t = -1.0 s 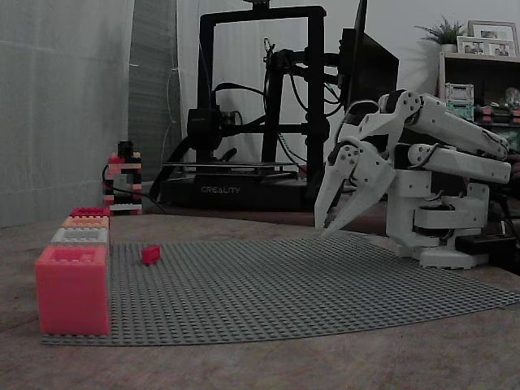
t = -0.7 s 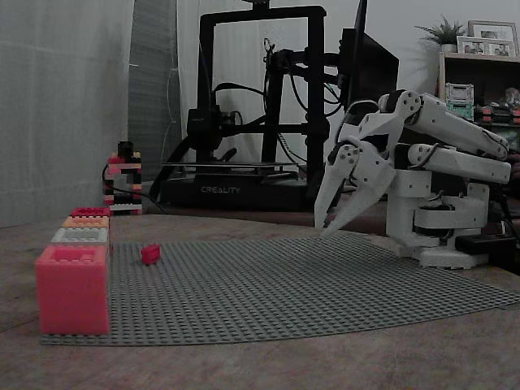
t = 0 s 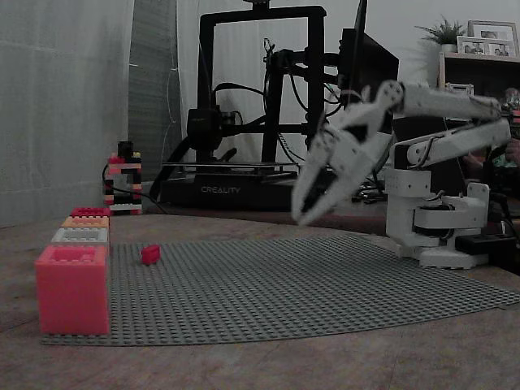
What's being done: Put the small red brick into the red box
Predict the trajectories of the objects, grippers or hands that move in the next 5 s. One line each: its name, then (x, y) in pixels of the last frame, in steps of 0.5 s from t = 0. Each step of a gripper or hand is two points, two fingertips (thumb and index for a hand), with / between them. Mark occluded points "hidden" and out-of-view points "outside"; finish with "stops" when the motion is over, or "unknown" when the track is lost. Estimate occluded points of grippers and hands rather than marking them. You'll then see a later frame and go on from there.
small red brick: (150, 254) (150, 254) (150, 254) (150, 254) (150, 254) (148, 244) (144, 226) (140, 209) (111, 178) (92, 183) hidden
human hand: (507, 150)/(508, 142) (483, 135)/(480, 128) (470, 135)/(469, 128) (467, 139)/(466, 133) (466, 141)/(465, 135) (465, 141)/(464, 136) (465, 141)/(463, 136) (465, 141)/(463, 136) (464, 144)/(461, 139) (463, 146)/(460, 141) (466, 143)/(463, 137)
gripper: (301, 227)/(301, 227) (242, 201)/(234, 198) (178, 205)/(165, 201) (165, 227)/(152, 223) (163, 243)/(151, 240) (163, 258)/(148, 254) (160, 257)/(155, 255) (152, 227)/(147, 225) (110, 166)/(107, 162) (95, 191)/(92, 187) (96, 210)/(93, 205)

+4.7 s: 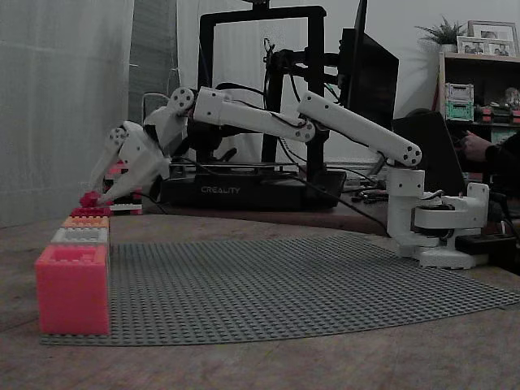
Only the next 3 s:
human hand: (463, 146)/(461, 141) (467, 141)/(465, 135) (476, 137)/(474, 130) (500, 142)/(499, 135) (508, 155)/(510, 150) outside outside
gripper: (94, 204)/(91, 200) (98, 213)/(93, 207) (104, 180)/(104, 180) (208, 185)/(208, 185) (310, 234)/(310, 234) (323, 236)/(323, 236) (321, 231)/(321, 231)

